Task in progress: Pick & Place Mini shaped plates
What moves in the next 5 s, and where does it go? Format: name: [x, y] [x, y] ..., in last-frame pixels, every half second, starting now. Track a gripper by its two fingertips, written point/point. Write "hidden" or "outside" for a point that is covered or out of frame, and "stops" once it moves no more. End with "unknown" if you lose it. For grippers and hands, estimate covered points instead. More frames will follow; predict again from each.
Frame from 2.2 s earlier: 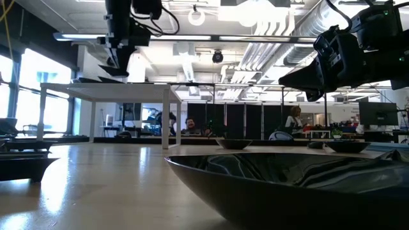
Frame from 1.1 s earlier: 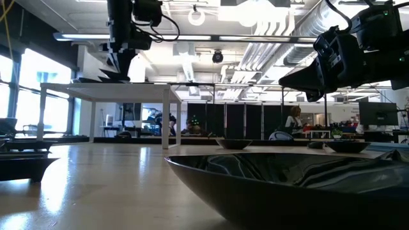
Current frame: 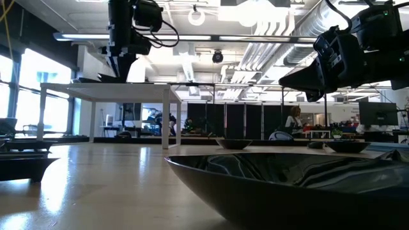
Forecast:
robot's left gripper: [121, 82]/[123, 83] [127, 77]/[127, 77] [127, 80]/[127, 80] [126, 80]/[126, 80] [126, 80]/[126, 80] [125, 80]/[125, 80] [127, 79]/[127, 79] [122, 82]/[122, 82] [123, 79]/[123, 79] [110, 76]/[110, 76] [104, 83]/[104, 83]

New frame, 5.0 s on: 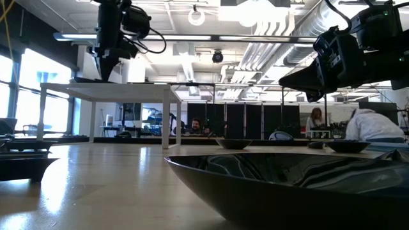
small black teardrop dish: [107, 82] [110, 82] [113, 82] stops
robot's left gripper: [104, 83]/[104, 83] [105, 84]/[105, 84] [110, 77]/[110, 77] [122, 86]/[122, 86] [119, 86]/[119, 86] [115, 85]/[115, 85] [134, 71]/[134, 71] [148, 46]/[148, 46] [145, 51]/[145, 51] stops
robot's right gripper: [279, 83]/[279, 83] [279, 83]/[279, 83] [279, 83]/[279, 83] [279, 82]/[279, 82] [279, 83]/[279, 83] [279, 83]/[279, 83] [279, 84]/[279, 84] [275, 87]/[275, 87] [281, 111]/[283, 110] [340, 137]/[344, 134] [338, 143]/[342, 141]

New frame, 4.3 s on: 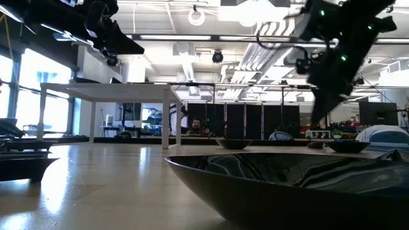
small black oval bowl: [347, 147] [348, 147] [348, 147] [349, 145] [345, 143] [326, 134] [255, 110] [181, 130] [164, 138] [148, 145] [144, 147]
robot's left gripper: [144, 50]/[144, 50] [143, 53]/[143, 53] [143, 53]/[143, 53] [143, 53]/[143, 53] [145, 50]/[145, 50] [145, 50]/[145, 50] [145, 50]/[145, 50] [145, 50]/[145, 50] [144, 51]/[144, 51] [137, 56]/[137, 56] [129, 69]/[129, 69]
robot's right gripper: [313, 125]/[316, 124] [337, 141]/[341, 139] [336, 143]/[338, 142] [338, 146]/[339, 145] [341, 151]/[342, 151] [325, 135]/[325, 135] [248, 101]/[248, 101] [169, 133]/[169, 133] [139, 136]/[139, 131] [181, 101]/[181, 100] [242, 88]/[242, 88]

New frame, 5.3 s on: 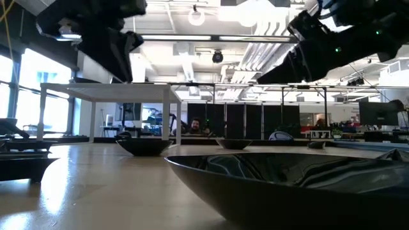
small black oval bowl: [144, 147] [144, 147] [146, 147] [148, 147] [154, 131] [166, 79] [147, 49] [125, 38] [99, 55] [86, 71] [84, 76]
robot's left gripper: [132, 82]/[127, 81] [124, 127]/[114, 130] [132, 138]/[122, 143] [123, 141]/[123, 141] [124, 129]/[123, 129] [146, 57]/[146, 57] [133, 32]/[133, 32] [112, 17]/[112, 17] [88, 41]/[88, 41] [78, 51]/[78, 51] [74, 55]/[74, 55]

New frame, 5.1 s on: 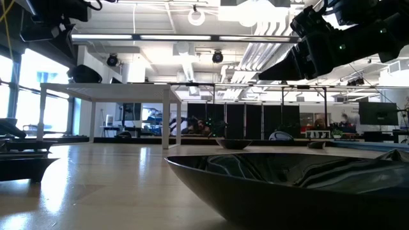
robot's left gripper: [74, 57]/[74, 57] [81, 56]/[81, 56] [86, 55]/[86, 55] [111, 61]/[111, 61] [97, 75]/[97, 75] [92, 74]/[92, 74] [84, 70]/[84, 70] [65, 75]/[65, 75] [81, 68]/[81, 68] [89, 68]/[89, 68] [72, 76]/[72, 76]

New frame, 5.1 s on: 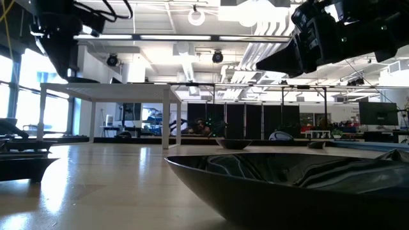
small black rectangular dish: [29, 146] [29, 146] [29, 146] [29, 146] [29, 146] [29, 146] [32, 145] [52, 134] [83, 106] [114, 79] [139, 57]
robot's left gripper: [66, 79]/[66, 79] [48, 93]/[50, 94] [30, 111]/[36, 113] [30, 131]/[37, 134] [30, 136]/[37, 138] [31, 141]/[35, 143] [29, 143]/[30, 144] [57, 123]/[57, 123] [106, 68]/[106, 68] [126, 34]/[126, 34] [133, 59]/[133, 59]

